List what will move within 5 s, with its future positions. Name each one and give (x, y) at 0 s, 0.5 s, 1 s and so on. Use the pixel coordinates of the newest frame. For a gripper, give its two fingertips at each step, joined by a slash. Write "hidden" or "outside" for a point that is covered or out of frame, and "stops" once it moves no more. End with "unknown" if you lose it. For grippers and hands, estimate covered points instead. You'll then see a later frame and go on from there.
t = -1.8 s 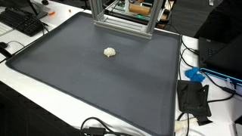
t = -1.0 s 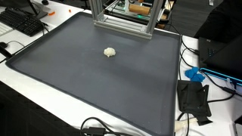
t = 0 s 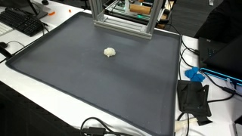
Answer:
wooden dough roller: (140, 7) (141, 3) (141, 1) (140, 2) (137, 8) (137, 11) (129, 22) (118, 33) (115, 39) (114, 42) (112, 45)
black robot gripper: outside outside outside outside outside outside outside (110, 6)/(127, 11) (107, 16)/(122, 22) (107, 22)/(120, 28) (105, 24)/(119, 31)

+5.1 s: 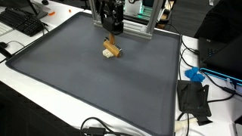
wooden dough roller: (112, 45) (108, 47) (106, 48) (108, 47) (111, 45) (113, 44) (113, 43) (112, 42) (110, 45) (109, 48) (110, 49)
black robot gripper: (105, 25)/(118, 31) (101, 26)/(115, 33) (100, 27)/(113, 34) (100, 26)/(115, 33) (103, 26)/(119, 32) (104, 26)/(121, 31) (103, 25)/(122, 29) (102, 25)/(121, 27) (100, 28)/(119, 29) (99, 30)/(118, 32) (98, 32)/(118, 33)

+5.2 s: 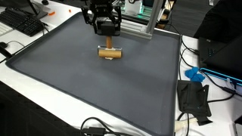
wooden dough roller: (110, 50) (111, 46) (112, 44) (112, 45) (110, 49) (108, 54) (108, 54) (111, 48) (114, 44) (110, 47) (106, 49)
black robot gripper: (98, 32)/(118, 33) (100, 29)/(118, 30) (101, 28)/(119, 28) (101, 29)/(119, 29) (100, 31)/(118, 34) (98, 34)/(117, 38) (98, 35)/(117, 39) (102, 30)/(119, 34) (105, 28)/(120, 32) (102, 28)/(115, 34) (99, 29)/(109, 36)

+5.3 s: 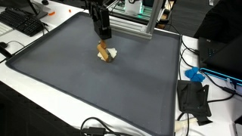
wooden dough roller: (104, 50) (104, 50) (109, 50) (111, 49) (108, 50) (103, 51) (109, 50) (111, 49) (113, 48) (114, 46) (116, 43)
black robot gripper: (98, 29)/(107, 37) (99, 29)/(106, 37) (104, 29)/(111, 37) (106, 29)/(114, 36) (103, 29)/(110, 37) (99, 30)/(104, 38) (104, 29)/(111, 37) (105, 29)/(114, 36) (107, 28)/(117, 35) (108, 27)/(119, 34) (109, 25)/(121, 31)

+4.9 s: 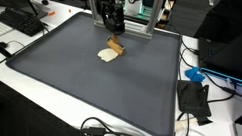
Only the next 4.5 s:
wooden dough roller: (115, 45) (119, 35) (123, 26) (128, 17) (133, 11) (136, 8) (138, 6) (141, 7) stops
black robot gripper: (108, 26)/(120, 32) (112, 16)/(125, 20) (115, 7)/(130, 9) (117, 0)/(134, 1) outside outside outside outside outside outside

